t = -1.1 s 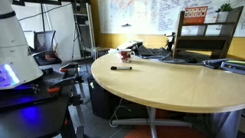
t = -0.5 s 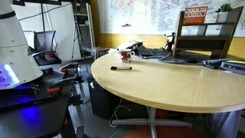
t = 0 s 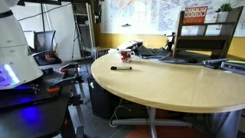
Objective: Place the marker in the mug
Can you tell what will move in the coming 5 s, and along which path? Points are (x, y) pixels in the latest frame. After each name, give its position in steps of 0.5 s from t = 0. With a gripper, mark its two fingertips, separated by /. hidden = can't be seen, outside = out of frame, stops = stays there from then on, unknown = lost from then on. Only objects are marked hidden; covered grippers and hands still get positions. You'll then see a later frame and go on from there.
black and white marker: (121, 68) (121, 68) (121, 68) (121, 67) (121, 66) (118, 55) (113, 40) (110, 36) (114, 35) (118, 35) (122, 36)
gripper: (98, 23)/(99, 22) (106, 48)/(109, 45) (118, 64)/(120, 59) (126, 70)/(126, 66) (127, 68)/(127, 67) (126, 57)/(125, 56) (119, 39)/(118, 39) (115, 35)/(113, 34) (117, 34)/(115, 33) (122, 33)/(119, 32) (123, 32)/(121, 32)

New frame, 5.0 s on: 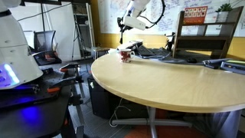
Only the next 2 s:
black and white marker: (122, 36) (124, 38) (125, 41) (126, 46) (125, 51)
gripper: (123, 32)/(121, 32) (124, 34)/(123, 34) (125, 36)/(124, 35) (129, 40)/(127, 40) (126, 39)/(120, 37)

